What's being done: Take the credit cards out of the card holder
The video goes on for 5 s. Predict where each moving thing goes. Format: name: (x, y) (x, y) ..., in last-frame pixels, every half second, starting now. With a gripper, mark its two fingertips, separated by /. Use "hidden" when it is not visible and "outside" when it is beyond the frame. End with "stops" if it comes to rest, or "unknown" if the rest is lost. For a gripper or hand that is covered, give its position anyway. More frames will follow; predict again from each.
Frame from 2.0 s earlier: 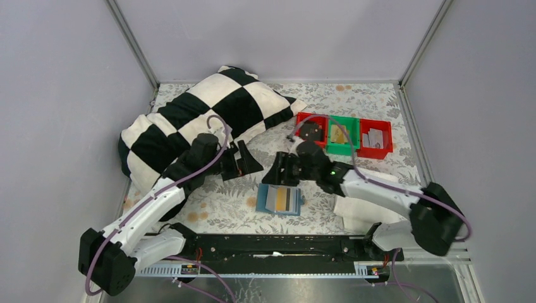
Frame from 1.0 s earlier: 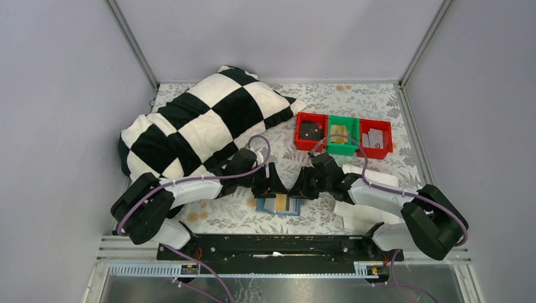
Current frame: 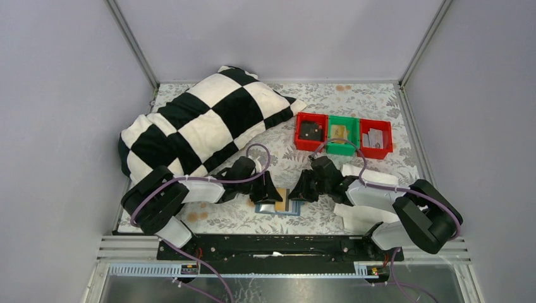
gold credit card: (283, 199) (283, 199) (269, 195) (268, 176) (270, 170) hidden hidden (338, 133) (338, 134) (338, 136) hidden
robot's left gripper: (276, 201)/(282, 199) (278, 201)/(278, 201) (264, 194)/(264, 194) (262, 175)/(262, 175) (265, 170)/(265, 170) (263, 168)/(263, 168) (252, 165)/(261, 162) (243, 162)/(256, 159) (238, 165)/(253, 162) (240, 164)/(255, 161) (262, 184)/(276, 183)
robot's right gripper: (289, 197)/(291, 198) (289, 197)/(291, 198) (286, 196)/(289, 197) (279, 183)/(289, 187) (270, 171)/(275, 174) (271, 166)/(271, 166) (291, 139)/(291, 139) (338, 119)/(338, 119) (348, 130)/(348, 130) (334, 120)/(345, 120) (315, 161)/(321, 162)

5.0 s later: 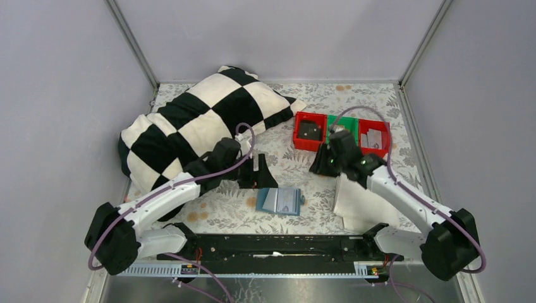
robot's left gripper: (263, 186)/(277, 185) (271, 197)/(284, 194) (265, 201)/(278, 198) (266, 201)/(278, 198) (263, 200)/(276, 196) (250, 189)/(263, 184) (257, 190)/(269, 186) (270, 199)/(281, 194) (271, 203)/(281, 198) (272, 203)/(277, 200) (271, 203)/(277, 200)
robot's right gripper: (310, 169)/(316, 170) (291, 191)/(295, 193) (288, 196)/(293, 198) (284, 196)/(290, 198) (279, 194)/(284, 196) (260, 196)/(265, 197) (270, 193)/(276, 193) (281, 197)/(286, 198) stops

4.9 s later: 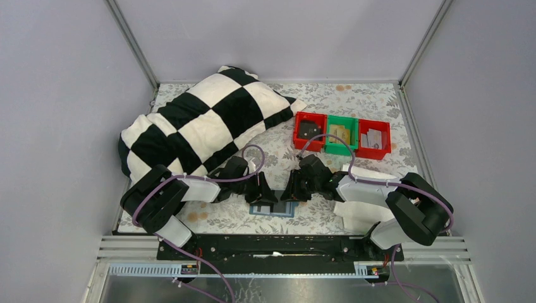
black credit card: (279, 202) (278, 202) (272, 198) (264, 188) (267, 183) (270, 178) (297, 153) (309, 123) (308, 127) stops
robot's left gripper: (271, 203)/(277, 200) (273, 202)/(273, 202) (266, 200)/(266, 200) (259, 184)/(259, 184) (265, 180)/(265, 180) (266, 180)/(266, 180) (257, 179)/(266, 175) (253, 167)/(264, 164) (248, 167)/(260, 164) (248, 166)/(259, 163) (268, 191)/(278, 188)
robot's right gripper: (282, 198)/(286, 199) (282, 198)/(286, 199) (282, 198)/(286, 199) (281, 193)/(290, 195) (273, 181)/(282, 186) (274, 179)/(274, 179) (306, 152)/(306, 152) (321, 115)/(321, 115) (316, 122)/(316, 122) (303, 125)/(312, 124) (302, 148)/(310, 149)

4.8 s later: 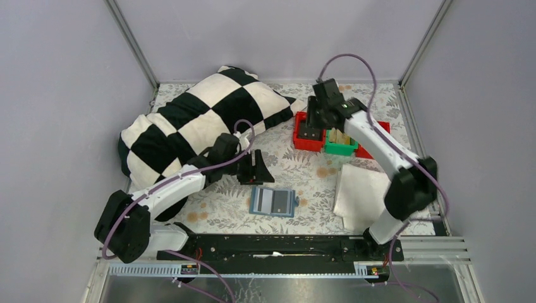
black credit card: (281, 202) (280, 202) (280, 202) (280, 202) (277, 202) (276, 202) (276, 202) (276, 202) (274, 201) (272, 199) (265, 199)
robot's left gripper: (263, 182)/(273, 179) (266, 194)/(276, 190) (250, 194)/(260, 188) (249, 199)/(260, 193) (250, 201)/(261, 195) (250, 199)/(260, 193) (252, 191)/(263, 187) (254, 199)/(265, 195) (257, 199)/(267, 195) (258, 199)/(268, 195) (245, 177)/(256, 172)
robot's right gripper: (307, 125)/(316, 126) (289, 197)/(296, 198) (281, 198)/(288, 199) (279, 199)/(287, 201) (270, 197)/(278, 200) (275, 198)/(283, 201) (276, 200)/(284, 203) (276, 200)/(284, 203) (275, 199)/(283, 203) (269, 193)/(276, 196) (260, 189)/(267, 191)

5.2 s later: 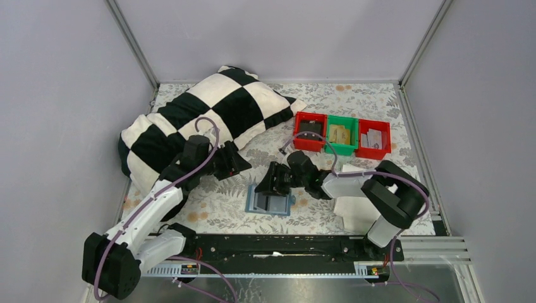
robot's left gripper: (239, 171)/(251, 165) (243, 184)/(254, 178) (253, 197)/(262, 190) stops
robot's right gripper: (255, 190)/(262, 193) (262, 185)/(268, 187) (267, 195)/(271, 197) (267, 196)/(270, 198) (267, 197)/(269, 198) (266, 195)/(270, 197) (269, 197)/(269, 197) (269, 194)/(269, 194) stops

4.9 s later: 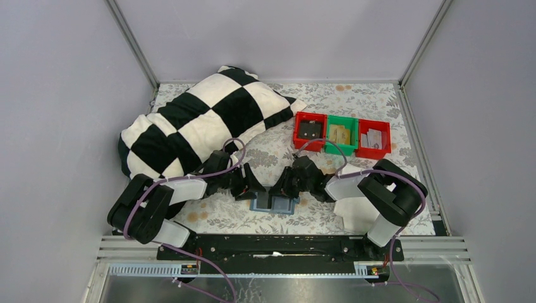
black credit card: (264, 198) (264, 198) (264, 198) (271, 198) (281, 190) (299, 153) (311, 122) (312, 121) (309, 128) stops
robot's left gripper: (257, 196)/(265, 190) (257, 196)/(265, 190) (257, 197)/(265, 190) (258, 197)/(266, 191) (255, 197)/(264, 191) (251, 174)/(262, 169) (245, 171)/(257, 166) (244, 167)/(256, 162) (244, 168)/(256, 163) (251, 175)/(263, 170) (263, 192)/(275, 188)
robot's right gripper: (269, 192)/(272, 194) (271, 193)/(271, 193) (271, 193)/(271, 193) (278, 193)/(278, 193) (287, 188)/(287, 188) (303, 151)/(303, 151) (317, 114)/(317, 114) (317, 116)/(317, 116) (311, 122)/(314, 122) (306, 126)/(312, 126) (284, 196)/(291, 197)

